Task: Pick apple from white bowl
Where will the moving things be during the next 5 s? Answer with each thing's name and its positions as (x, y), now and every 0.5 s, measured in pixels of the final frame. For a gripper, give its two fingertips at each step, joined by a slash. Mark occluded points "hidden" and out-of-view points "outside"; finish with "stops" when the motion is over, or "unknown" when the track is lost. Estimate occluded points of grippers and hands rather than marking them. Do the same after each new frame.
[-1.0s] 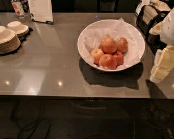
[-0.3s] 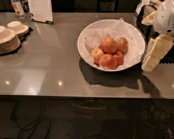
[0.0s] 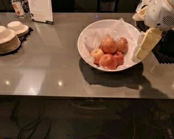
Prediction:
robot gripper with yellow fingers: (136, 60)/(134, 17) (126, 56)/(125, 17) (123, 55)/(122, 18) (120, 54)/(119, 19) (113, 50)/(114, 18) (110, 50)/(112, 20) (107, 50)/(111, 21) (106, 52)/(111, 26) (106, 54)/(111, 29) (105, 53)/(110, 33) (105, 52)/(109, 35)

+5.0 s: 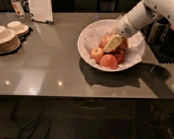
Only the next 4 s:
red apple: (108, 44) (109, 44) (109, 45) (112, 44) (113, 44) (110, 44) (104, 37) (102, 25) (104, 15)
robot gripper with yellow fingers: (105, 52)/(109, 35) (105, 52)/(109, 35) (105, 52)/(109, 36) (108, 51)/(111, 35) (108, 50)/(112, 35) (106, 50)/(110, 34) (102, 43)/(104, 27) (99, 31)/(101, 15) (100, 22)/(103, 5)

